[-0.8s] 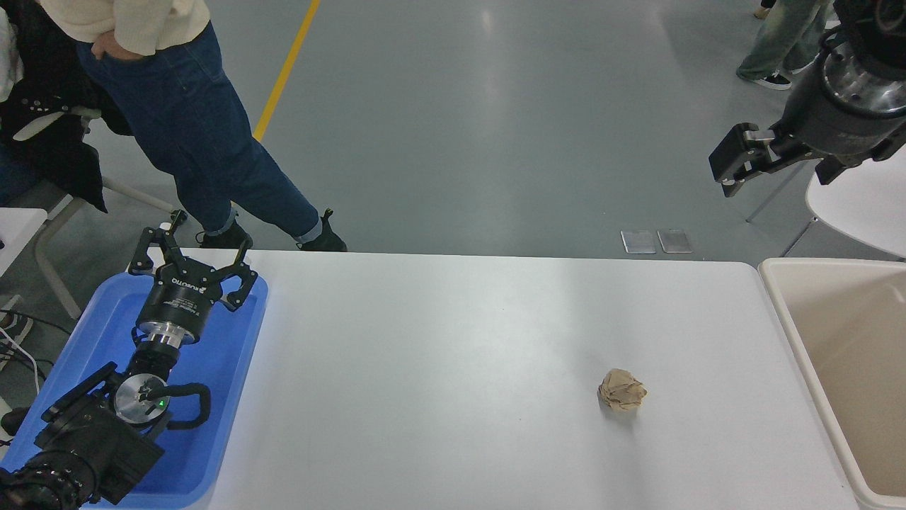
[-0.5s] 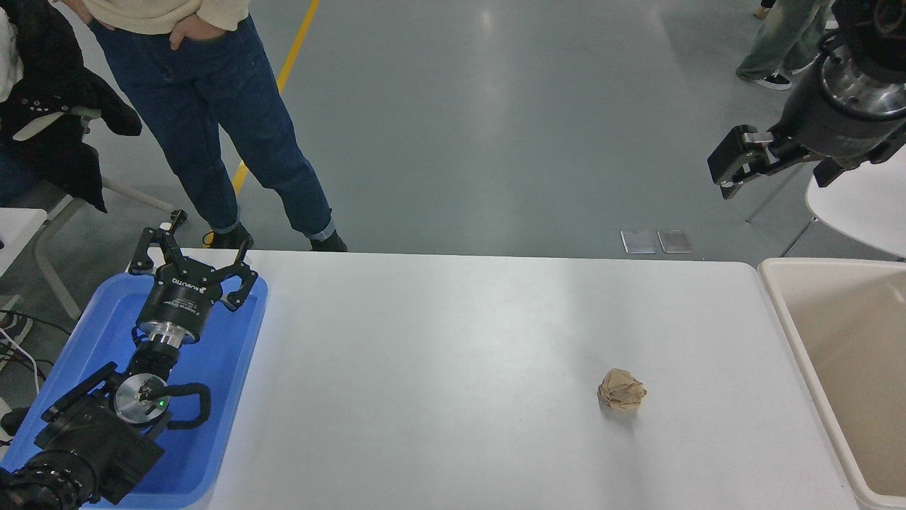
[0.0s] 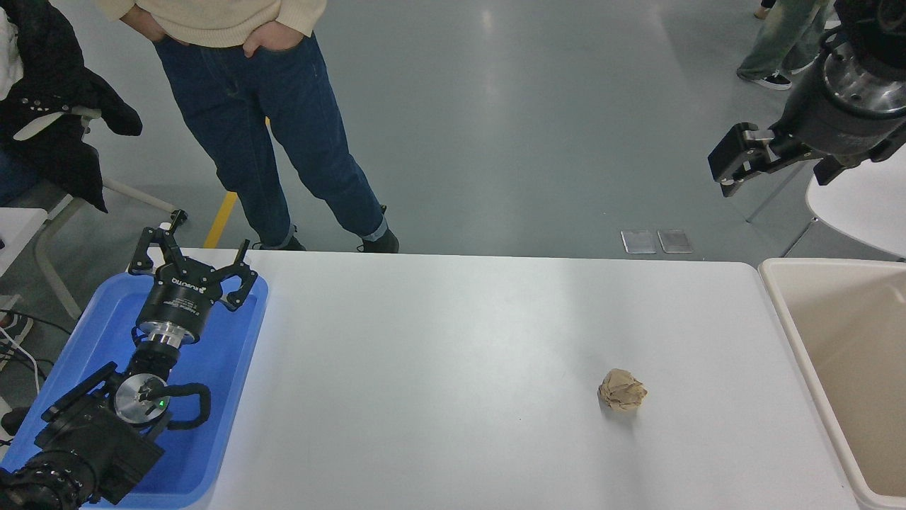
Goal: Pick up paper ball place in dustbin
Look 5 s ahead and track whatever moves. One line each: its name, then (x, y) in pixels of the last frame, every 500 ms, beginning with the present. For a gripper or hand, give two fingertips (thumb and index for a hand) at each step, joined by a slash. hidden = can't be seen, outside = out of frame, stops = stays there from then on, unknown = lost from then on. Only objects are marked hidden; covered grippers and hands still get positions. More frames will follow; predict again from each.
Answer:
crumpled brown paper ball: (621, 391) (621, 391) (621, 391) (621, 391) (621, 391) (621, 391) (621, 391) (621, 391) (626, 404) (646, 392) (686, 313)
human hand on the left: (156, 40)/(173, 47) (259, 49)/(239, 53) (328, 42)/(300, 46) (378, 49)/(351, 47) (440, 44)/(413, 44) (480, 47)/(453, 46) (536, 50)/(508, 52) (572, 55)/(542, 54) (588, 58)/(558, 57) (597, 59)/(566, 60) (595, 59)/(564, 62)
human hand on the right: (248, 55)/(272, 54) (335, 50)/(355, 45) (394, 46)/(416, 41) (444, 57)/(468, 51) (504, 48)/(527, 41) (543, 57)/(569, 53) (602, 55)/(626, 49) (636, 67)/(667, 65) (650, 74)/(684, 75) (658, 77)/(693, 80) (655, 78)/(691, 80)
robot's right gripper: (731, 191)/(820, 181) (738, 192)/(827, 183) (730, 213)/(816, 205) (673, 327)/(745, 324) (613, 358)/(674, 361) (583, 373)/(638, 374) (596, 382)/(648, 382) (604, 386)/(636, 387) (618, 396)/(618, 396) (639, 412)/(639, 412) (671, 307)/(671, 307)

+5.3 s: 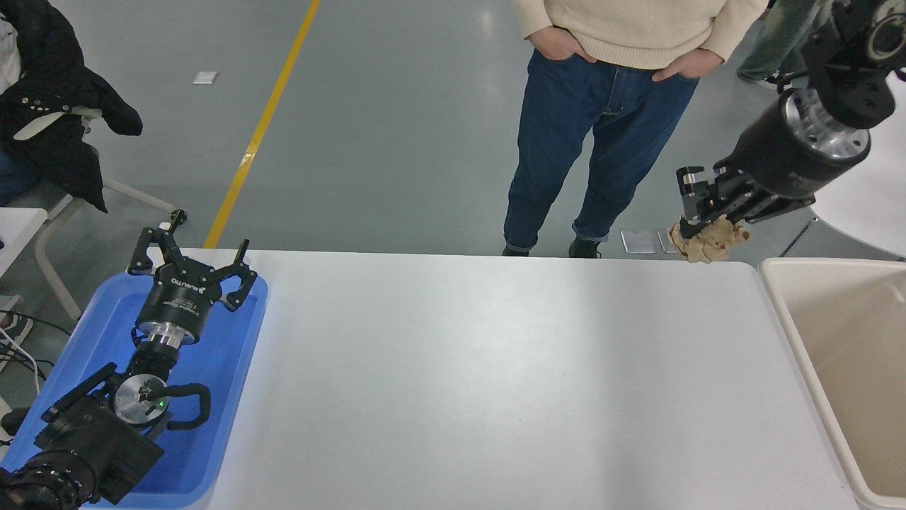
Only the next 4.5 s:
crumpled brown paper ball: (708, 238) (819, 232) hidden hidden (902, 382) (889, 375) (879, 373) (848, 388) hidden hidden
human hand on the left: (593, 61)/(562, 64) (590, 61)/(558, 64) (584, 61)/(553, 66) (564, 55)/(533, 64) (568, 50)/(535, 64) (620, 54)/(587, 67) (722, 62)/(690, 72) (793, 74)/(761, 84) outside (858, 414)/(849, 442)
human hand on the right: (653, 79)/(688, 81) (650, 79)/(686, 81) (645, 75)/(678, 74) (625, 63)/(655, 59) (627, 54)/(654, 47) (679, 59)/(705, 52) (778, 67)/(806, 61) (814, 74)/(841, 67) outside outside
robot's right gripper: (692, 237)/(692, 237) (795, 224)/(795, 224) outside outside outside (895, 372)/(895, 372) (883, 341)/outside (896, 328)/outside (892, 313)/outside (802, 248)/(802, 302)

